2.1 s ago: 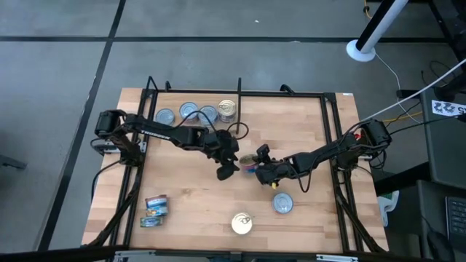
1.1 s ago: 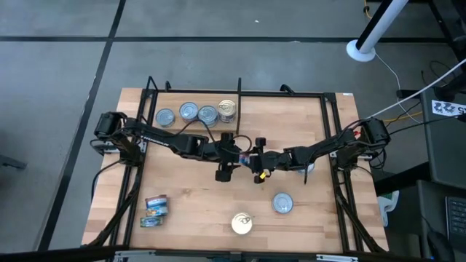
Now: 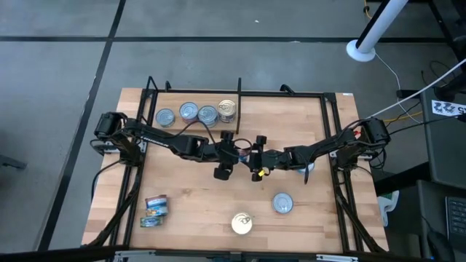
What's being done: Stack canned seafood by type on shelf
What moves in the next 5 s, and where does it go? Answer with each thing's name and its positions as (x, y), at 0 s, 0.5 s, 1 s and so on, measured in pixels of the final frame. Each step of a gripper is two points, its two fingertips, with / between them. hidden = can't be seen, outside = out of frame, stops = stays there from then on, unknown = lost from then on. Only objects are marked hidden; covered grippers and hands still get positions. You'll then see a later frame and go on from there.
gold-lidded pink and blue can: (244, 156) (238, 153) (228, 133) (225, 115) (226, 106) stops
robot's left gripper: (241, 150)/(239, 159) (238, 150)/(236, 159) (227, 123)/(228, 132) (222, 104)/(223, 112) (228, 100)/(227, 108) (228, 100)/(228, 108) (228, 99)/(228, 110) (229, 101)/(229, 112) (229, 100)/(230, 111) (227, 101)/(228, 113) (228, 103)/(230, 115)
robot's right gripper: (242, 161)/(243, 150) (244, 158)/(246, 144) (256, 154)/(258, 140) (256, 154)/(258, 139) (256, 156)/(257, 141) stops

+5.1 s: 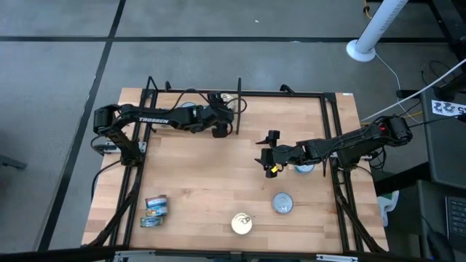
robot's left gripper: (228, 103)/(229, 115) (231, 110)/(232, 123) (236, 131)/(236, 144) (223, 155)/(225, 168) (197, 196)/(202, 207) (156, 219)/(158, 234) (142, 221)/(144, 236) (143, 214)/(146, 229) stops

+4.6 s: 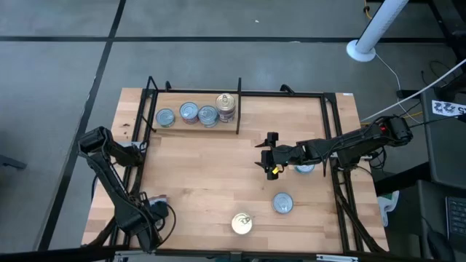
small green-labeled can: hidden hidden hidden (155, 230) (177, 221) (197, 206) (210, 179) hidden hidden hidden hidden
robot's left gripper: (145, 214)/(149, 228) (145, 213)/(148, 226) (143, 219)/(145, 227) (144, 230)/(144, 238) (161, 229)/(163, 237) (190, 208)/(191, 215) (201, 174)/(202, 181) (184, 149)/(184, 156) (184, 133)/(185, 140) (175, 116)/(177, 124) (154, 115)/(157, 122)

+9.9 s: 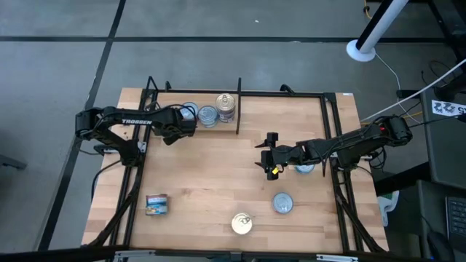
robot's left gripper: (158, 117)/(161, 123) (156, 116)/(161, 125) (151, 123)/(156, 132) (152, 127)/(158, 136) (149, 133)/(154, 142) (151, 138)/(157, 146) (170, 144)/(177, 152) (172, 175)/(178, 183) (160, 205)/(164, 215) (152, 212)/(155, 223) (149, 207)/(154, 217)

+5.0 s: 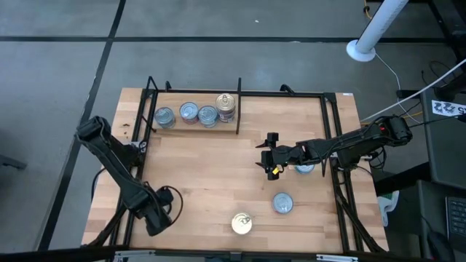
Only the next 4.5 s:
robot's left gripper: (149, 207)/(154, 217) (151, 207)/(154, 217) (156, 215)/(160, 226) (184, 209)/(183, 221) (178, 211)/(175, 223) (172, 208)/(170, 220) (171, 209)/(168, 221) (175, 208)/(173, 220) (182, 203)/(182, 210) (197, 178)/(198, 185)

